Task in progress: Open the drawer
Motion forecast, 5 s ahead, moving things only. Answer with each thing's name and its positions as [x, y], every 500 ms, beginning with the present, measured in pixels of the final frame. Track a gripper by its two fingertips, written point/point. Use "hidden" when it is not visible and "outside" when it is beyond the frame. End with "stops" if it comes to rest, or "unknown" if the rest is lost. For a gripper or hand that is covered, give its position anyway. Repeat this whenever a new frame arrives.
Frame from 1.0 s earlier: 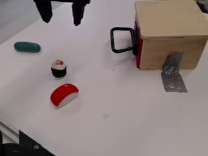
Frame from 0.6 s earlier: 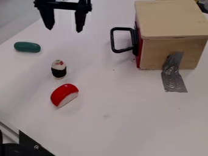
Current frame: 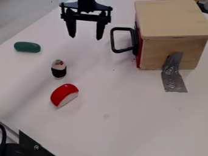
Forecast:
wooden drawer with red front: [162, 40] [162, 40] [162, 40] [162, 40] [162, 40] [152, 38] [147, 37] [139, 37] [135, 37] [127, 38] [124, 38]
black robot gripper: [73, 38]/[98, 40] [85, 39]/[109, 42] [93, 36]/[116, 38] [99, 38]/[119, 40] [101, 44]/[118, 45] [98, 39]/[106, 40] [94, 37]/[100, 38] [87, 38]/[93, 39] [83, 38]/[89, 39] [74, 39]/[81, 40] [65, 39]/[78, 41]

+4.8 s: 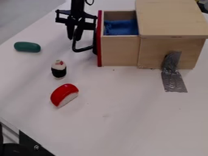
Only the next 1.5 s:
black robot gripper: [71, 39]/[78, 41] [57, 34]/[76, 37] [46, 13]/[69, 16] [30, 16]/[55, 18]

